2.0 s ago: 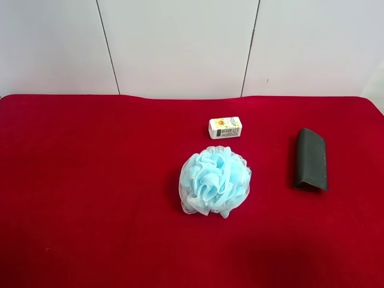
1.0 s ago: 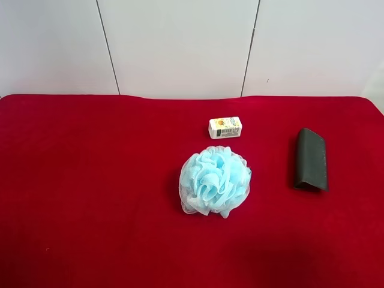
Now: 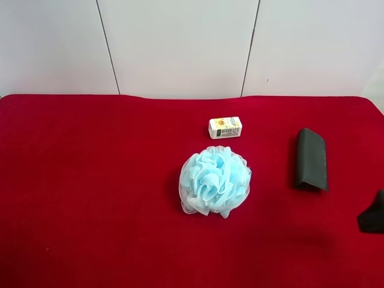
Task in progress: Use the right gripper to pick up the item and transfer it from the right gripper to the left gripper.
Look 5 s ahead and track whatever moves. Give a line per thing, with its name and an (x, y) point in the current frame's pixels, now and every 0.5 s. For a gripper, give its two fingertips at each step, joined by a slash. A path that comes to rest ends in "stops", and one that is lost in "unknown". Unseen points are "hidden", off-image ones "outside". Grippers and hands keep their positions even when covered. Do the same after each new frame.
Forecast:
black leather glasses case: (311, 160) (311, 160) (311, 160) (311, 160) (311, 160) (309, 160) (305, 159) (287, 152) (236, 129) (172, 96) (138, 84)
right gripper: (359, 224)/(383, 224) (339, 206)/(378, 205) (319, 187)/(372, 185) (302, 184)/(353, 181) (293, 182)/(338, 181) (295, 180)/(325, 179) (296, 177)/(317, 175) (281, 170)/(302, 168) (238, 153)/(256, 146) (183, 126)/(198, 116) (152, 118)/(168, 108)

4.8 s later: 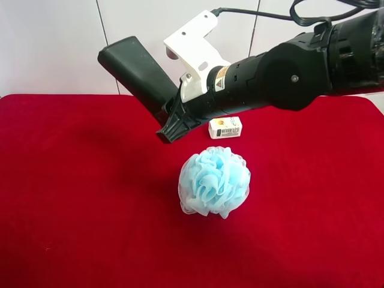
black leather glasses case: (144, 83) (126, 84) (108, 85) (100, 81) (100, 75) (99, 70) (99, 69) (99, 68) (101, 69) stops
left gripper: outside outside outside outside outside (101, 45)/(71, 54) (98, 43)/(81, 48) (92, 45)/(86, 45) stops
right gripper: (157, 117)/(173, 107) (141, 119)/(158, 109) (126, 121)/(142, 111) (117, 119)/(133, 109) (112, 112)/(129, 102) (109, 107)/(126, 98) (108, 104)/(125, 95) (108, 101)/(124, 93) (96, 108)/(135, 94) (98, 110)/(140, 97) (114, 113)/(155, 106)

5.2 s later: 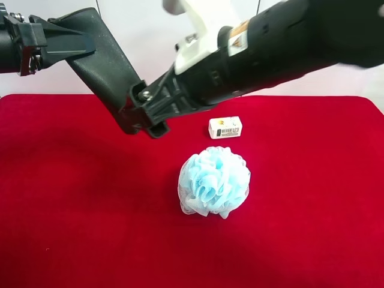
black leather glasses case: (104, 71) (104, 71) (104, 71) (104, 71) (101, 76) (86, 111) (92, 121) (99, 120) (106, 120) (107, 123) (104, 128)
left gripper: (95, 44)/(88, 45) (94, 45)/(87, 46) (94, 45)/(87, 46) (94, 45)/(87, 46) (91, 50)/(85, 50) (79, 86)/(74, 84) (89, 94)/(84, 90) (98, 95)/(92, 92) (106, 97)/(101, 93) (113, 97)/(98, 96) (122, 96)/(89, 101)
right gripper: (120, 114)/(161, 109) (229, 144)/(267, 133) outside outside outside outside outside outside outside outside outside

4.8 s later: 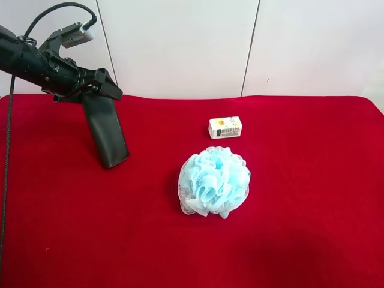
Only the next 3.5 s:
black leather glasses case: (104, 128) (104, 128) (99, 133) (95, 136) stops
left gripper: (122, 96)/(89, 101) (121, 95)/(89, 100) (113, 78)/(76, 80) (98, 66)/(57, 67) (50, 94)/(22, 96) (16, 116)/(0, 120) outside outside

